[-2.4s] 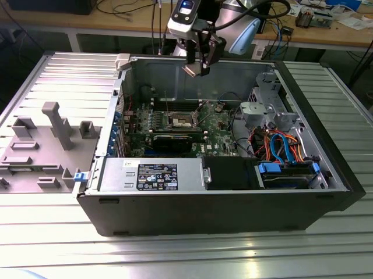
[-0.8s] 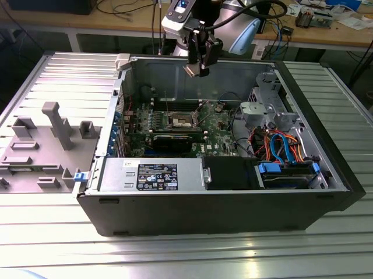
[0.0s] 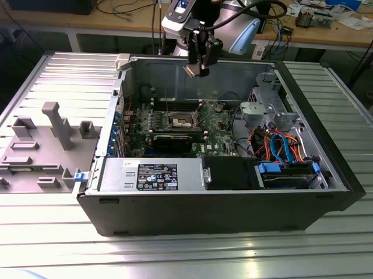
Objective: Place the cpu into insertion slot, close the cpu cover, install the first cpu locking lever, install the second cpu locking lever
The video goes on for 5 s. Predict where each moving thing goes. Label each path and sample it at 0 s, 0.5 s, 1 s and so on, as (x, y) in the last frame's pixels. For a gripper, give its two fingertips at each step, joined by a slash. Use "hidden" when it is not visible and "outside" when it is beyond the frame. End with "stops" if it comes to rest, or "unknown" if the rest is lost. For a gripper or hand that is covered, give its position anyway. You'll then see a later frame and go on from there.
silver CPU chip: (194, 69) (194, 70) (194, 71) (194, 71) (194, 71) (194, 72) (194, 73) (194, 75) (193, 77) stops
gripper: (202, 78)/(194, 68) (202, 79)/(194, 69) (202, 80)/(194, 70) (202, 81)/(194, 70) (202, 81)/(194, 70) (202, 81)/(194, 70) (201, 82)/(195, 71) (200, 84)/(195, 73) (199, 86)/(194, 75) (197, 88)/(193, 76) (195, 89)/(192, 78)

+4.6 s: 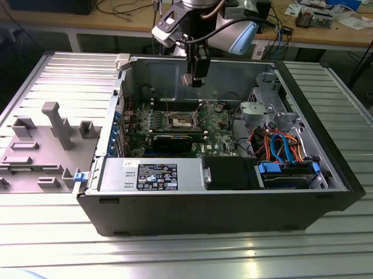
gripper: (196, 88)/(192, 77) (195, 89)/(192, 78) (195, 89)/(192, 78) (195, 89)/(193, 78) (195, 90)/(193, 78) (195, 90)/(193, 79) (195, 90)/(193, 79) (195, 90)/(192, 79) (195, 90)/(192, 79) (194, 92)/(192, 81) (193, 95)/(192, 84)

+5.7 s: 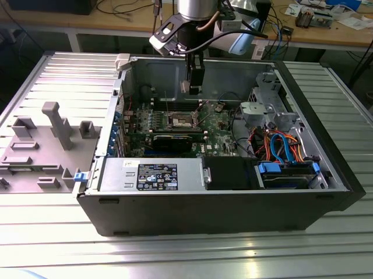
silver CPU chip: (191, 87) (191, 87) (191, 87) (191, 87) (189, 90) (188, 93) (186, 99) (186, 101) stops
gripper: (193, 96)/(192, 84) (193, 96)/(192, 85) (193, 96)/(192, 85) (193, 97)/(192, 85) (191, 99)/(189, 88) (188, 103)/(187, 92) (188, 107)/(187, 96) (188, 110)/(187, 99) stops

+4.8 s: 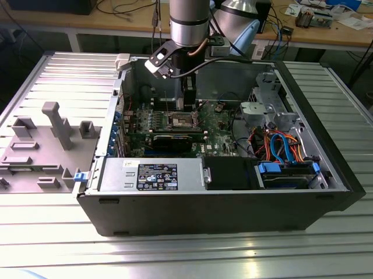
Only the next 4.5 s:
silver CPU chip: (186, 104) (186, 105) (185, 106) (185, 109) (184, 113) (183, 116) (182, 118) stops
gripper: (188, 113)/(187, 102) (188, 113)/(187, 102) (187, 115)/(186, 104) (187, 117)/(186, 106) (186, 121)/(185, 110) (185, 124)/(184, 113) (184, 126)/(183, 115) stops

